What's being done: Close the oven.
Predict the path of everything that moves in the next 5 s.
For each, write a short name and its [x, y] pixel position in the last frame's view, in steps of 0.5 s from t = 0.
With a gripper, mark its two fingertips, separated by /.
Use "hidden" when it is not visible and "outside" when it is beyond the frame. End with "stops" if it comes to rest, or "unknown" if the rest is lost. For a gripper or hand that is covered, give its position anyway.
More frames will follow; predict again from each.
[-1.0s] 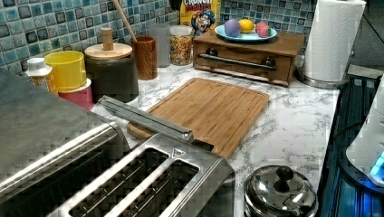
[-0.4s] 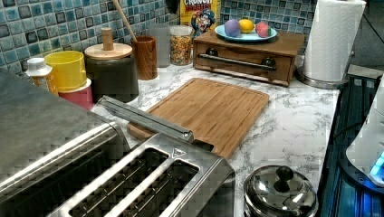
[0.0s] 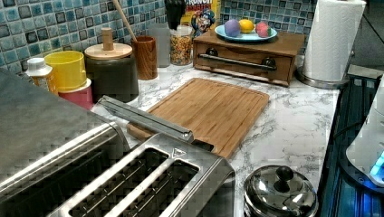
glass oven door with metal handle: [128, 138] [128, 138] [128, 138] [128, 138] [128, 138] [128, 138] [128, 138] [128, 138] [128, 138] [123, 131] [113, 124]
black robot gripper: [172, 28]/[176, 29] [182, 65]/[186, 66] [181, 92]/[185, 94] [168, 107]/[173, 109] [157, 119]/[161, 121] [146, 115]/[150, 118] [145, 117]/[149, 120] [149, 118]/[153, 121] [149, 116]/[153, 119] [141, 102]/[145, 105] [122, 94]/[127, 97]

